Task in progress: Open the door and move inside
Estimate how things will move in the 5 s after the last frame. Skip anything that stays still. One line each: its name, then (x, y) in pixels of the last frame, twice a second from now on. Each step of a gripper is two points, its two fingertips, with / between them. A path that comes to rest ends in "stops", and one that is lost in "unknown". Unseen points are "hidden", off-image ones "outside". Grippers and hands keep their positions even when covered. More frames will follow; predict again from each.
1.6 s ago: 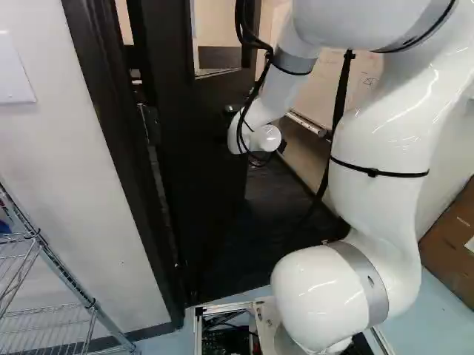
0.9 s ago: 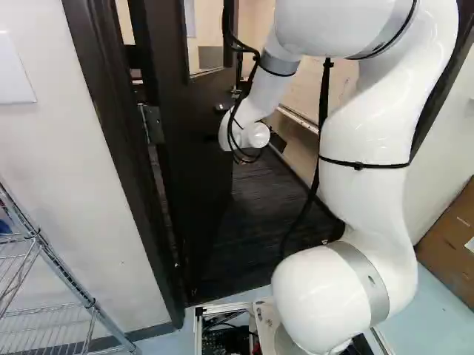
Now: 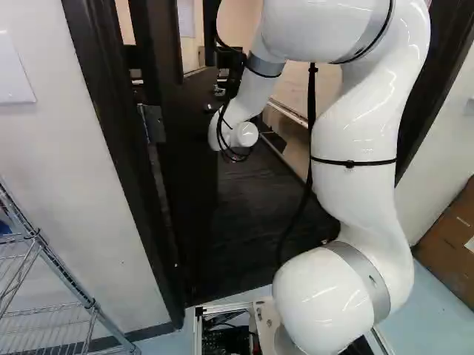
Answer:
dark door with window: (180, 130) (175, 130) (170, 130) (163, 131) (157, 131) (151, 131) stops
robot's right gripper: (200, 136)/(225, 132) (193, 136)/(218, 132) (185, 137)/(210, 132) (178, 139)/(203, 132) (171, 139)/(196, 132) (165, 139)/(190, 132) (163, 139)/(188, 132) (172, 139)/(197, 132) (183, 138)/(208, 132) (195, 136)/(221, 132) (208, 136)/(233, 134)

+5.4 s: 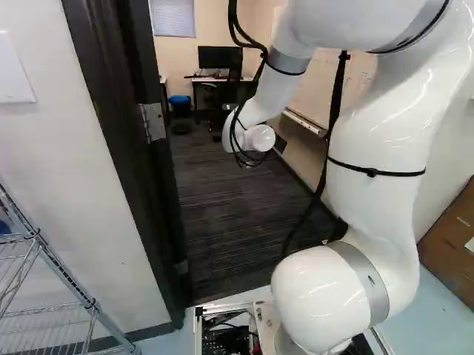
dark door with window: (148, 132) (148, 132) (148, 132) (148, 132) (148, 132) (148, 132) (148, 132) (148, 132) (137, 136) (125, 141) (99, 148)
robot's right gripper: (217, 137)/(243, 136) (227, 140)/(254, 140) (234, 143)/(262, 143) (235, 144)/(263, 144) (238, 148)/(267, 148) (242, 155)/(273, 154) (245, 160)/(276, 158) stops

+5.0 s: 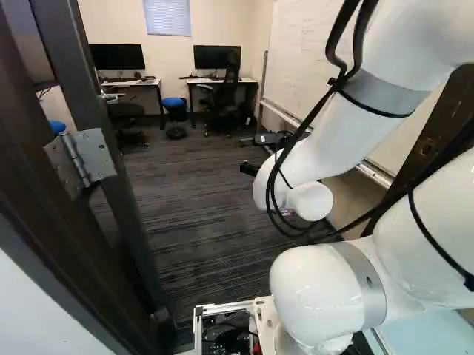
dark door with window: (99, 148) (78, 163) (65, 181) (53, 197) (59, 197) (66, 195) (65, 197) (60, 202) (52, 212) (43, 234) (37, 271)

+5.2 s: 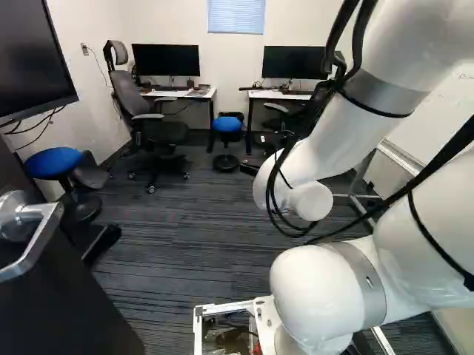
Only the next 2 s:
dark door with window: (36, 288) (26, 329) hidden hidden hidden

